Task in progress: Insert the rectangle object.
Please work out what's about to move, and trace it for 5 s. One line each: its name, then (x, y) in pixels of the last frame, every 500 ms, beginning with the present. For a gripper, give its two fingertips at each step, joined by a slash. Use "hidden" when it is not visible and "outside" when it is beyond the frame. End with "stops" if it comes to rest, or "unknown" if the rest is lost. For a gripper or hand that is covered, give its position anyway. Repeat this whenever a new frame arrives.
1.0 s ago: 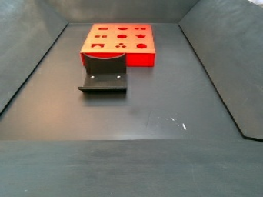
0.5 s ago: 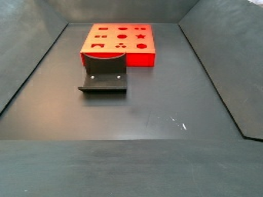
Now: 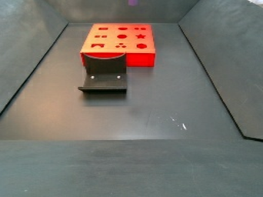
purple rectangular peg: (133, 1) (126, 1) (121, 2) (113, 5) (109, 6) (107, 7) (104, 9) (105, 11) (104, 12) (101, 12) (101, 13)
robot gripper: outside outside outside outside outside outside (103, 3)/(103, 1) (105, 6)/(105, 4) (103, 7)/(104, 5) (100, 8)/(101, 6) (99, 9)/(100, 7)

